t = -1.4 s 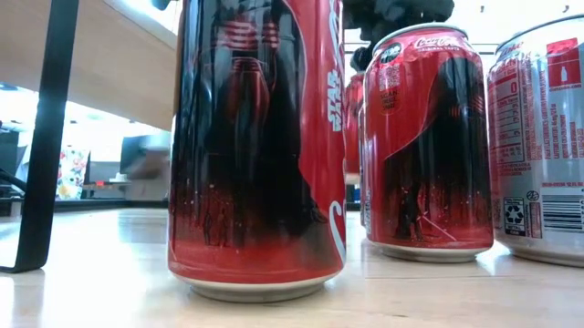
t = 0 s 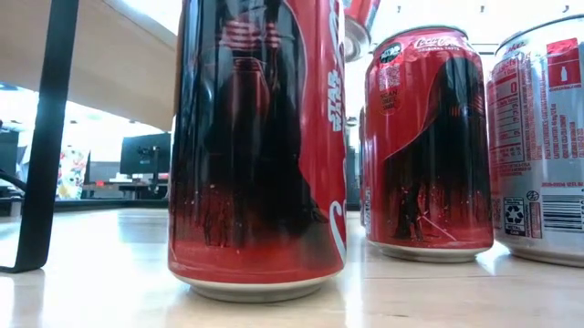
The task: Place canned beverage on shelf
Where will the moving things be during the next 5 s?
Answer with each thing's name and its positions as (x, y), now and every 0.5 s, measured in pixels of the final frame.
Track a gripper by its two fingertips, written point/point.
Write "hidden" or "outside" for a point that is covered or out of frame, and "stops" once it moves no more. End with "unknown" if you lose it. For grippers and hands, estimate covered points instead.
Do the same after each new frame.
red Coca-Cola can: (354, 11) hidden hidden hidden hidden (186, 11) (193, 14) (197, 15) stops

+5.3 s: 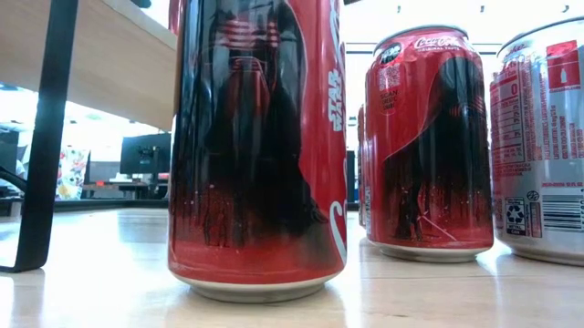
black robot gripper: (146, 5)/(246, 5) outside outside outside outside outside outside outside outside outside (153, 16)/(251, 16)

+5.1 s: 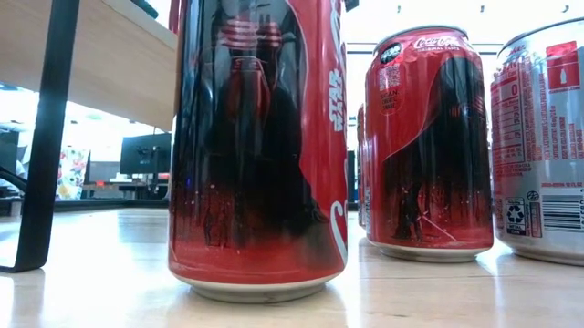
black robot gripper: (153, 16)/(251, 16) (147, 13)/(248, 13) (147, 12)/(248, 12) (150, 12)/(249, 12) (151, 13)/(250, 13) (151, 12)/(250, 12) (152, 11)/(250, 11) (152, 7)/(250, 9) (153, 7)/(247, 10) (167, 11)/(233, 12) outside

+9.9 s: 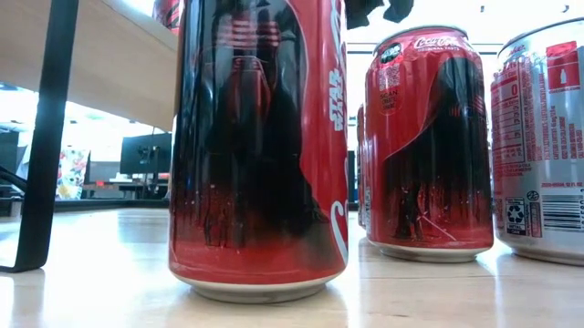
red Coca-Cola can: (183, 16) (183, 16) (183, 16) (182, 16) (178, 17) (176, 17) (172, 18) (159, 16) (154, 16) (160, 19) (162, 20)

